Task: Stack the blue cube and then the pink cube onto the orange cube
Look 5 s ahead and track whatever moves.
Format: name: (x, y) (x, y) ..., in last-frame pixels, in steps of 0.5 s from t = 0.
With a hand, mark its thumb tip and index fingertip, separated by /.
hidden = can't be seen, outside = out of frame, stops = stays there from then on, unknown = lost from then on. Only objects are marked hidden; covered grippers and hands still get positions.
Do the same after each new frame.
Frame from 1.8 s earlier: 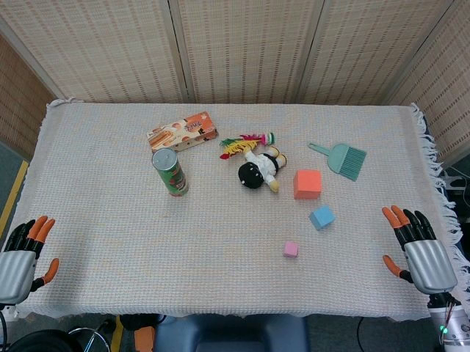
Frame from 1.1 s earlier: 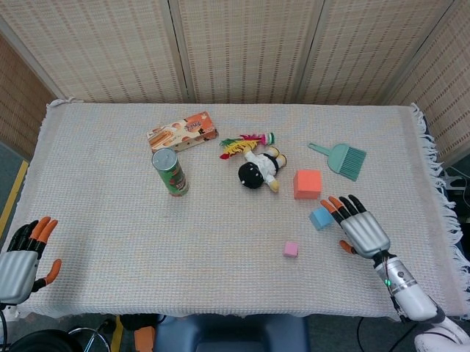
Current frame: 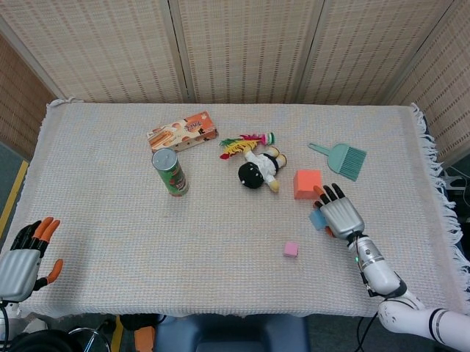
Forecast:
blue cube: (322, 219) (322, 220) (321, 200) (319, 181) (313, 172) (316, 175) stops
right robot hand: (326, 228)/(314, 205) (326, 229)/(316, 209) (325, 210)/(319, 189) (322, 191)/(319, 170) (317, 183)/(313, 161) (319, 185)/(315, 163) (318, 187)/(315, 165) (317, 189)/(314, 167) (316, 189)/(314, 167) (316, 189)/(313, 166) (317, 191)/(315, 145)

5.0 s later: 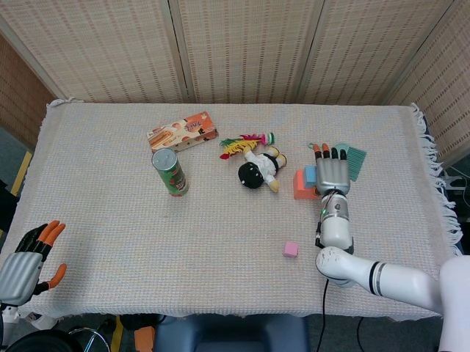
pink cube: (291, 249) (291, 249) (291, 249) (291, 249) (291, 249) (291, 249) (292, 249) (292, 249) (291, 248) (292, 226) (299, 188)
left robot hand: (65, 264)/(65, 224) (65, 265)/(65, 225) (67, 267)/(67, 227) (67, 269)/(68, 229) (67, 269)/(67, 228) (66, 269)/(67, 229) (65, 270)/(66, 229) (66, 270)/(67, 230) (66, 271)/(67, 230) (67, 272)/(69, 231) (69, 271)/(71, 231)
right robot hand: (317, 191)/(315, 145) (305, 202)/(297, 157) (305, 237)/(297, 207) (304, 264)/(297, 246) (301, 259)/(296, 243) (299, 257)/(294, 240) (296, 255)/(292, 238) (294, 256)/(289, 240) (292, 255)/(289, 241) (293, 233)/(290, 219) (300, 196)/(297, 181)

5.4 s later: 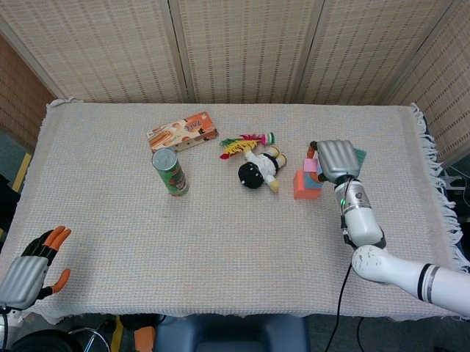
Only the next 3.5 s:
pink cube: (311, 166) (317, 167) (321, 169) stops
right robot hand: (312, 172)/(309, 158) (319, 174)/(316, 159) (323, 176)/(319, 162) (320, 177)/(316, 164) (320, 177)/(316, 164) (321, 178)/(316, 163) (323, 180)/(317, 150) (325, 182)/(319, 135)

